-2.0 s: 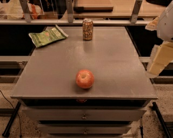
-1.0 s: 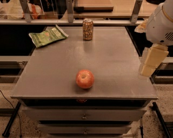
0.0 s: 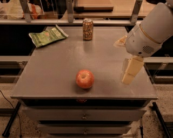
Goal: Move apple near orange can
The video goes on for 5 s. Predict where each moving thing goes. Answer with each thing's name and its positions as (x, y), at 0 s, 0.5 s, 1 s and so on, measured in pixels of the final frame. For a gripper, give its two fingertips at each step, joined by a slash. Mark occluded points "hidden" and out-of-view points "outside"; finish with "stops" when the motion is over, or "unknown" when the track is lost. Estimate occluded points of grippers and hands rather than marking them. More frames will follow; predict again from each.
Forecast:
red apple: (85, 79) (85, 79) (85, 79) (85, 79) (85, 79) (85, 79) (85, 79) (84, 79) (86, 76) (87, 70) (89, 65)
robot gripper: (114, 45)/(124, 84) (111, 46)/(120, 86) (104, 51)/(112, 88) (96, 54)/(105, 91) (92, 57)/(101, 95) (90, 58)/(98, 97) (86, 62)/(92, 95) (84, 67)/(88, 90) (84, 65)/(88, 85) (86, 59)/(89, 79) (88, 53)/(91, 74)

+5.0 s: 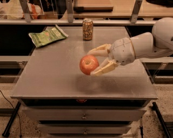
red apple: (89, 65) (88, 63) (86, 58) (87, 48) (90, 39) (95, 36) (95, 36) (95, 34) (95, 34) (96, 35) (97, 35)
robot gripper: (88, 53)/(91, 74) (87, 52)/(90, 71) (85, 49)/(86, 67) (87, 38)/(86, 56) (91, 30)/(88, 47) (96, 27)/(93, 43) (96, 27)/(92, 43) (97, 26)/(92, 42) (98, 26)/(92, 41) (99, 27)/(93, 41) (99, 28)/(93, 42)

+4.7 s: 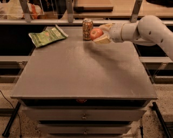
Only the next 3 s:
robot gripper: (99, 27)/(94, 41) (99, 28)/(93, 42) (99, 29)/(93, 42) (99, 29)/(93, 41) (99, 29)/(93, 41) (107, 22)/(94, 49) (109, 20)/(96, 47)

